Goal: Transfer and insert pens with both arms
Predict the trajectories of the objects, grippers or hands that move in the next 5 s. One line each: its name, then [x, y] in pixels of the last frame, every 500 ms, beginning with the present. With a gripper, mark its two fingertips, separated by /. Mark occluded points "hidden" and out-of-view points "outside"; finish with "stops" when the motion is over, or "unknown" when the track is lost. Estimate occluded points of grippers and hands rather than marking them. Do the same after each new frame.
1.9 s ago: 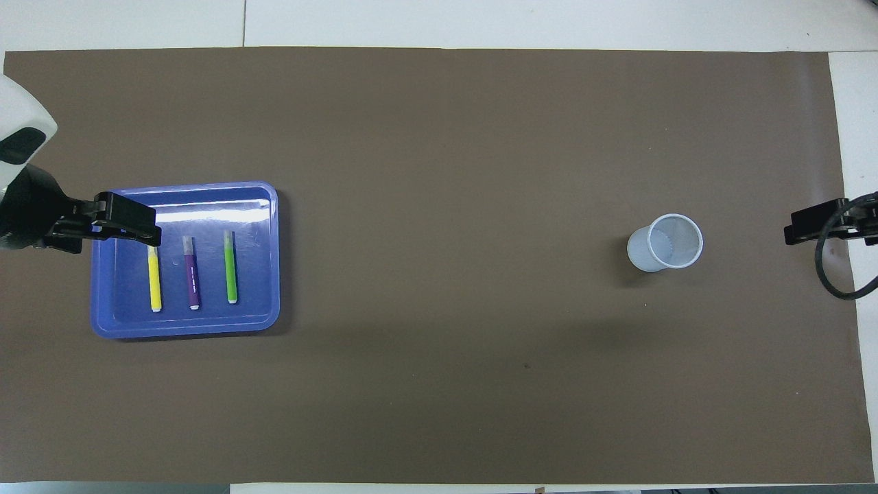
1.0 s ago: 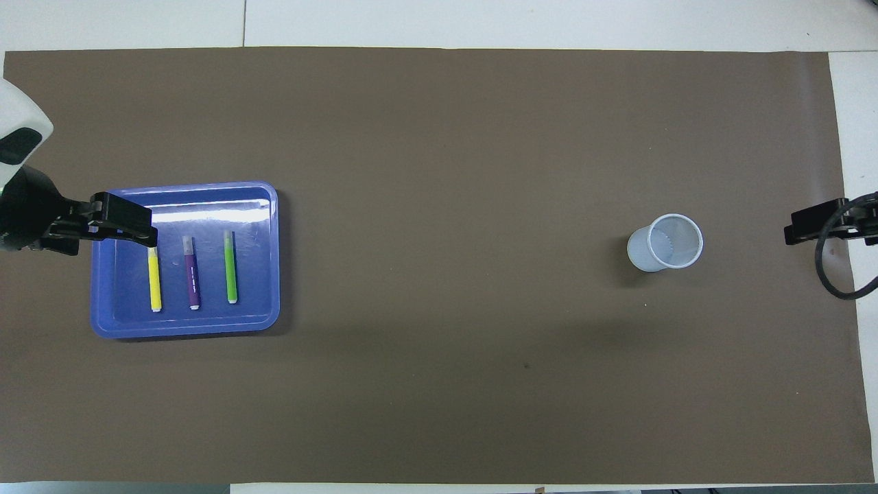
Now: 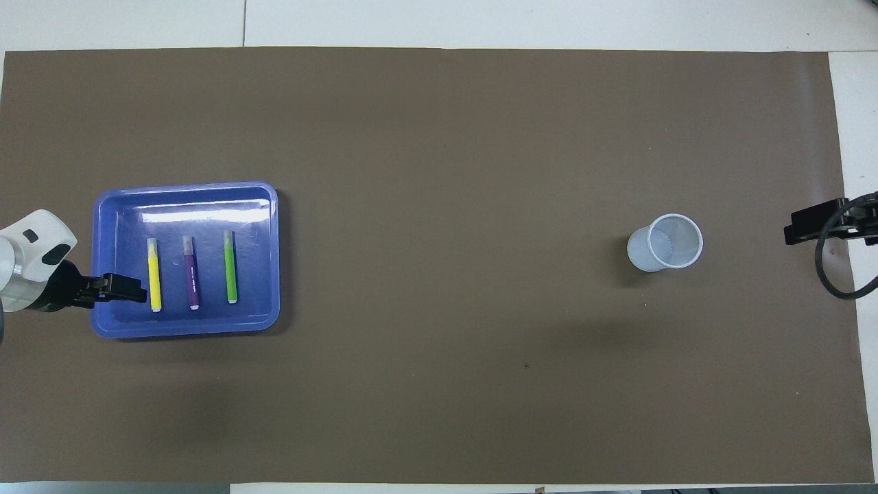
yellow pen: [154, 276] [154, 276] [154, 276] [154, 276] [150, 276] [148, 273] [159, 263] [223, 244] [331, 223] [376, 220] [387, 226]
robot's left gripper: [140, 295]/[91, 301] [163, 278]/[119, 284] [164, 281]/[131, 283] [166, 274]/[135, 276] [157, 272]/[143, 273] [154, 271]/[146, 272] [150, 253]/[141, 255] [224, 226]/[216, 233] [323, 217]/[321, 229] [376, 215]/[377, 227] [378, 220]/[380, 232]
robot's right gripper: [868, 237]/[793, 236] [868, 237]/[793, 236] [877, 240]/[801, 237] [838, 229]/[764, 231] [781, 229]/[719, 228] [759, 232]/[700, 232] [700, 219]/[647, 208] [589, 209]/[544, 171] [495, 219]/[454, 171] [450, 228]/[407, 187] [441, 221]/[402, 186]

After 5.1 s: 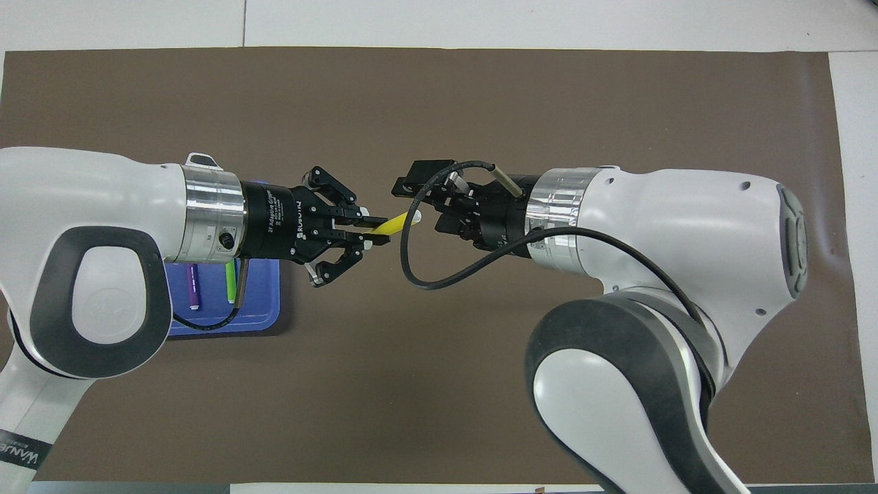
yellow pen: [388, 228] [398, 233] [399, 233] [398, 233] [396, 230] [437, 224] [561, 211] [653, 215] [687, 237] [677, 250] [671, 242]
robot's left gripper: [381, 222]/[383, 234] [391, 228]/[393, 240] [393, 227]/[394, 239] [393, 226]/[394, 239] [393, 224]/[394, 236] [374, 197]/[379, 248] [289, 194]/[279, 261] [216, 232]/[173, 273] [200, 259]/[149, 267] [214, 268]/[167, 271] [209, 266]/[168, 267]
robot's right gripper: [438, 221]/[399, 187] [424, 226]/[387, 199] [422, 233]/[386, 211] [419, 231]/[389, 213] [417, 226]/[407, 220] [437, 219]/[427, 214] [568, 203]/[557, 203] [695, 186]/[683, 189] [708, 222]/[697, 224] [693, 240]/[682, 242] [713, 218]/[672, 227]

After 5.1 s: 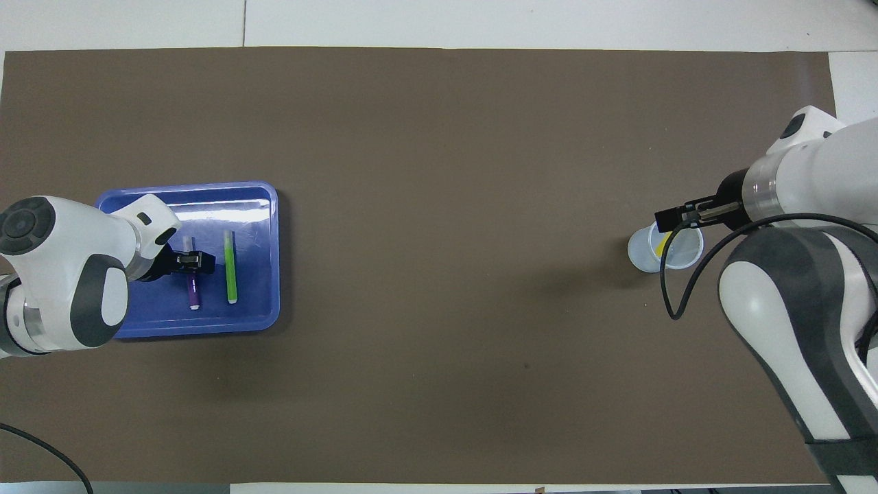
purple pen: [191, 273] [189, 273] [180, 276] [224, 252] [271, 227] [343, 212] [374, 207] [389, 209] stops
robot's left gripper: [208, 266]/[169, 267] [196, 265]/[184, 265] [187, 267]/[178, 267] [178, 248]/[169, 252] [271, 220]/[266, 231] [346, 201]/[345, 213] [365, 198]/[366, 210] [379, 204]/[380, 216] stops
robot's right gripper: [708, 210]/[659, 221] [605, 204]/[557, 193] [491, 217]/[441, 184] [480, 216]/[435, 178] [469, 218]/[422, 181] [456, 222]/[408, 187] [436, 215]/[392, 186] [426, 209]/[388, 184] [423, 208]/[388, 185] [416, 205]/[392, 189] [410, 199]/[400, 192]

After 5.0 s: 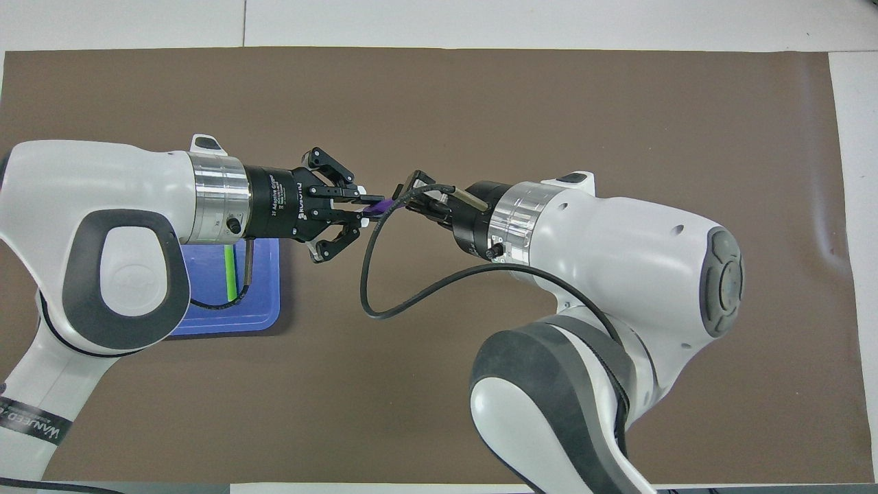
purple pen: [387, 206] [389, 206] [515, 218] [643, 216] [674, 214] [670, 229] [666, 232] [664, 233] [664, 233] hidden hidden
green pen: [230, 268] [230, 268] [230, 268] [230, 268] [230, 268] [230, 268] [230, 268] [230, 268] [227, 268] [219, 268] [196, 255]
robot's left gripper: [378, 200]/[379, 212] [380, 193]/[383, 212] [369, 169]/[378, 236] [308, 184]/[296, 247] [226, 227]/[184, 265] [229, 263]/[180, 269] [244, 266]/[197, 267] [246, 265]/[209, 265] [236, 263]/[218, 263] [225, 262]/[217, 262] [194, 243]/[186, 246]
robot's right gripper: [410, 199]/[399, 192] [414, 198]/[405, 191] [531, 210]/[522, 208] [667, 195]/[656, 197] [700, 191]/[691, 194] [687, 212]/[678, 215] [688, 218]/[675, 224] [702, 194]/[655, 217] [588, 211]/[540, 202] [497, 212]/[453, 176] [466, 215]/[430, 182]

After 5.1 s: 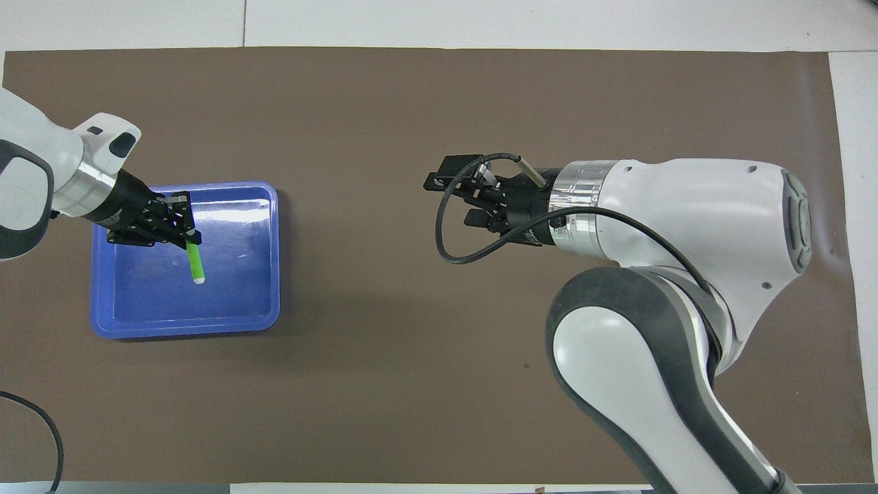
green pen: [192, 252] [282, 222] [333, 203] [360, 201] [373, 203] [375, 204] [373, 203] [379, 203] [449, 209] [608, 208] [668, 217]
robot's left gripper: [197, 237]/[188, 241] [286, 211]/[281, 221] [338, 194]/[335, 205] [355, 192]/[354, 204] [372, 196]/[372, 207] [372, 197]/[372, 209] [371, 196]/[371, 207] [368, 193]/[368, 204] [356, 163]/[356, 225] [308, 187]/[288, 246] [222, 221]/[171, 261]
robot's right gripper: [466, 216]/[429, 182] [447, 216]/[407, 183] [430, 220]/[392, 187] [419, 219]/[380, 189] [409, 210]/[372, 182] [402, 207]/[372, 185] [397, 200]/[378, 186] [392, 195]/[384, 189] [474, 206]/[464, 203] [647, 188]/[636, 191] [693, 196]/[683, 199]

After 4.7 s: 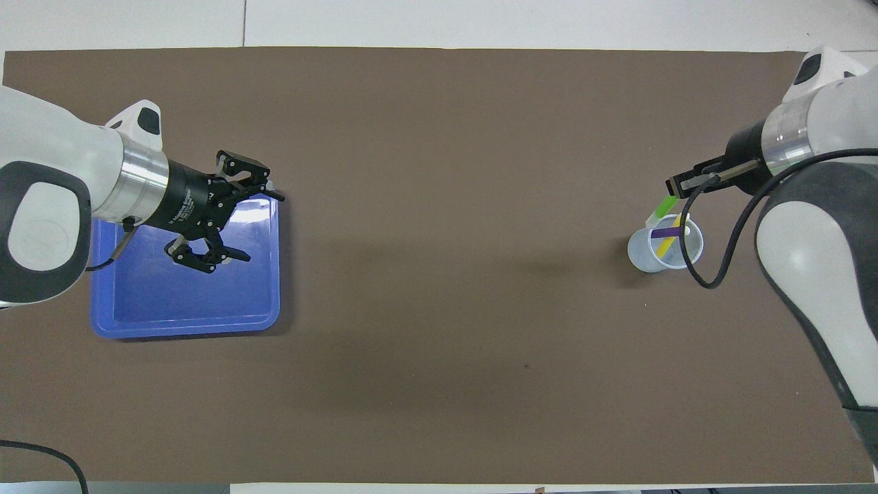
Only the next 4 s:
purple pen: [664, 233] [664, 234] [666, 242] [669, 252] stops
green pen: [665, 207] [669, 223] stops
robot's left gripper: [278, 197]/[249, 252] [198, 231]/[138, 262] [137, 263]/[64, 272] [159, 258]/[84, 263] [151, 252]/[73, 256] [150, 249]/[73, 253] stops
robot's right gripper: [683, 184]/[672, 187] [683, 202]/[673, 205] [685, 214]/[676, 218] [703, 213]/[678, 223] [814, 172]/[748, 197] [870, 224]/[794, 241] [876, 212]/[798, 220] [867, 214]/[791, 223] [863, 214]/[787, 223]

